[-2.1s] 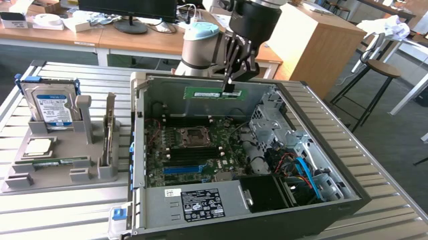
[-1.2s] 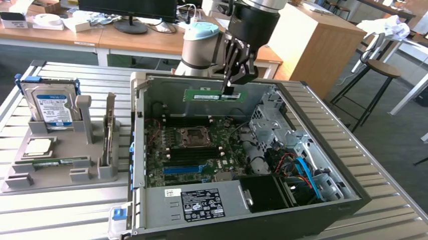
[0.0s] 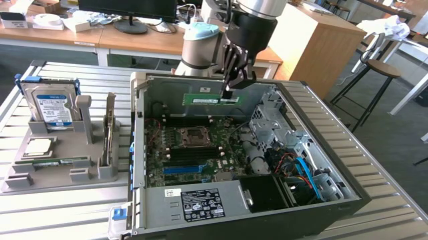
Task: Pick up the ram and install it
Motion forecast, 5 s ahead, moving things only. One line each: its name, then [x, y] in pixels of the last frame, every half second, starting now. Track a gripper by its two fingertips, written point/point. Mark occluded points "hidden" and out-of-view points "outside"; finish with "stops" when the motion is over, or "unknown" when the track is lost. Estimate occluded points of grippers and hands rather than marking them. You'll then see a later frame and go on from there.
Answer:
green RAM stick: [213, 100] [212, 102] [212, 104] [212, 106] [211, 108] [211, 109] [210, 110] stops
gripper: [224, 97]/[224, 97] [223, 99]/[223, 99] [223, 101]/[223, 101] [222, 103]/[222, 103] [221, 105]/[222, 105] [221, 106]/[221, 106] [221, 107]/[221, 107] [220, 108]/[221, 109] stops

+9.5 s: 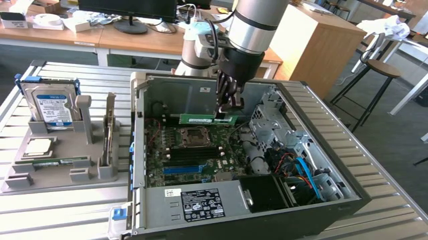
green RAM stick: [208, 119] [208, 120] [208, 121] [207, 121] [207, 122] [207, 123] [206, 125] [206, 126] [206, 127] stops
gripper: [218, 117]/[218, 117] [218, 117]/[218, 117] [217, 118]/[217, 118] [217, 119]/[217, 119] [217, 120]/[217, 120] [216, 121]/[217, 121] [216, 122]/[216, 122] [216, 123]/[216, 124] [215, 124]/[215, 125] stops

